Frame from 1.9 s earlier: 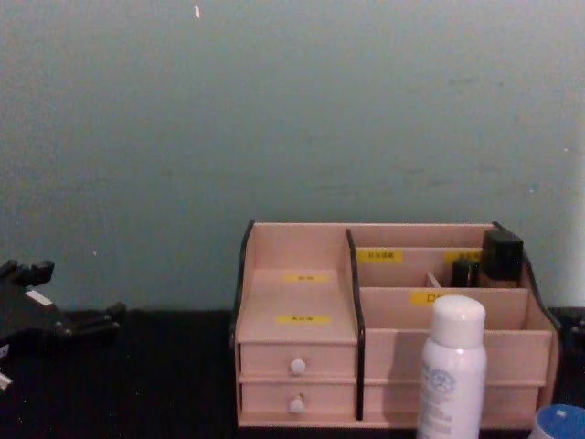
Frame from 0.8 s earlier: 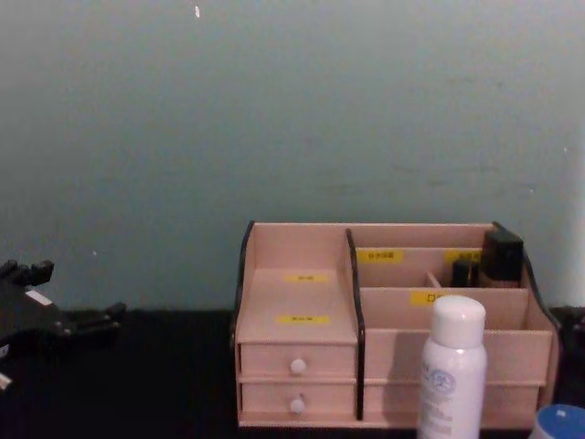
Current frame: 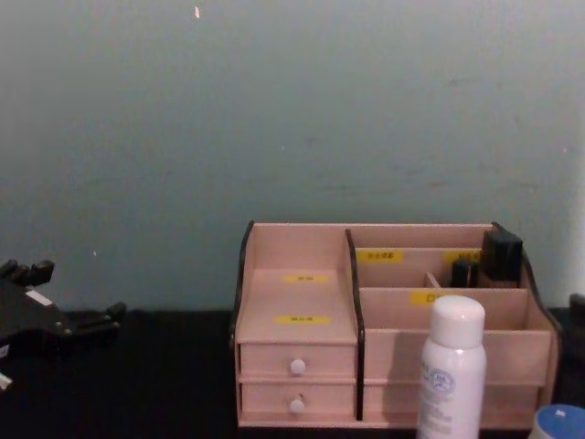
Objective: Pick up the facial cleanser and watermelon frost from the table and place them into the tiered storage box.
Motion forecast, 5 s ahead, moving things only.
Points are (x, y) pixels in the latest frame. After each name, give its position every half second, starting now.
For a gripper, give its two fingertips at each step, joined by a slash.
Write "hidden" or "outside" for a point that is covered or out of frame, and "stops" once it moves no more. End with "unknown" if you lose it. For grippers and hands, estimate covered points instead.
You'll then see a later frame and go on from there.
white spray bottle: (452, 391) (452, 391) (452, 391) (452, 391) (452, 391) (452, 391) (452, 391) (452, 391) (458, 371) (465, 277) (462, 189)
right gripper: (572, 309)/(583, 270) (518, 376)/(578, 321) (466, 408)/(520, 357) (441, 401)/(491, 355) (424, 401)/(475, 360) (419, 403)/(471, 363) (422, 399)/(466, 367) (426, 395)/(461, 369) (433, 376)/(466, 351) (440, 276)/(473, 258) (437, 187)/(470, 175)

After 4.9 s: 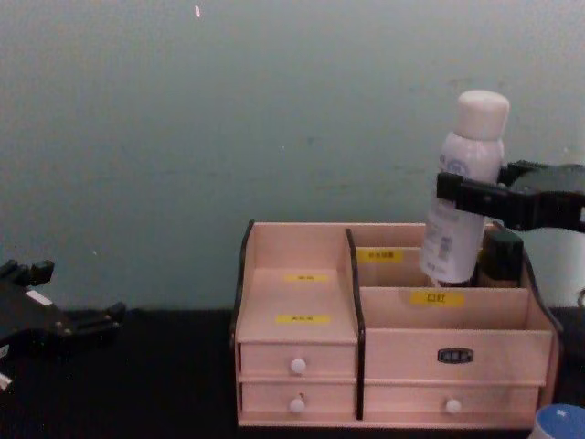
white spray bottle: (465, 187) (449, 196) (432, 205) (415, 213) (411, 229) (407, 245) (407, 248) (408, 257) stops
right gripper: (440, 186)/(473, 173) (424, 194)/(456, 181) (409, 202)/(439, 190) (393, 209)/(422, 198) (389, 226)/(418, 215) (386, 243)/(414, 231) (385, 246)/(414, 234) (379, 247)/(422, 230) (408, 241)/(458, 222) (446, 233)/(500, 212) (481, 271)/(530, 244)

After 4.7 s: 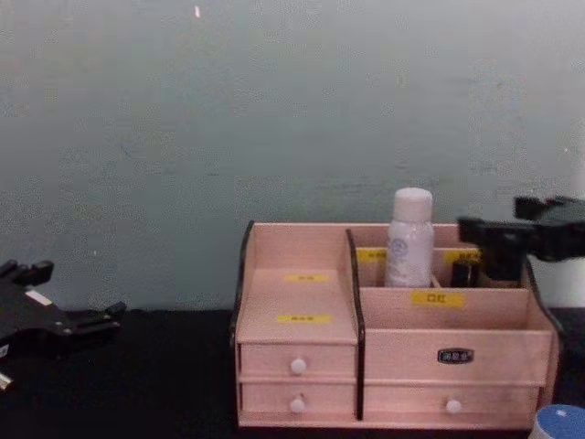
right gripper: (461, 230)/(516, 208) (495, 298)/(539, 268) (529, 367)/(562, 328) (563, 435)/(583, 389) outside outside outside outside outside (551, 437)/(574, 424) (546, 437)/(569, 416)

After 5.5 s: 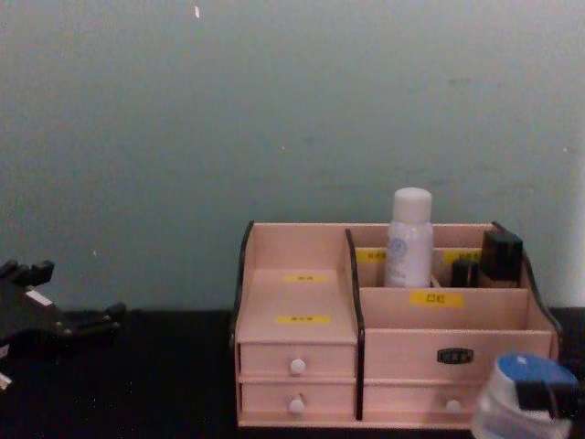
clear cream jar with blue lid: (525, 408) (445, 335) (376, 285) (339, 265) (322, 271) (310, 280) (306, 283) (302, 284) stops
right gripper: (518, 395)/(543, 373) (439, 320)/(467, 298) (369, 267)/(397, 248) (330, 248)/(355, 232) (312, 253)/(336, 237) (300, 263)/(323, 246) (295, 266)/(318, 249) (292, 266)/(314, 250) (289, 267)/(311, 252) (287, 269)/(313, 251) (284, 272)/(317, 249)

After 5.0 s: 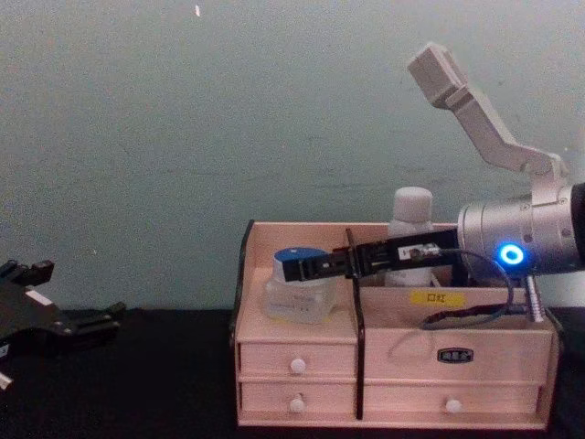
right gripper: (284, 272)/(317, 249) (292, 242)/(329, 231) (359, 239)/(395, 227) (545, 249)/(553, 235) outside outside outside outside outside outside outside

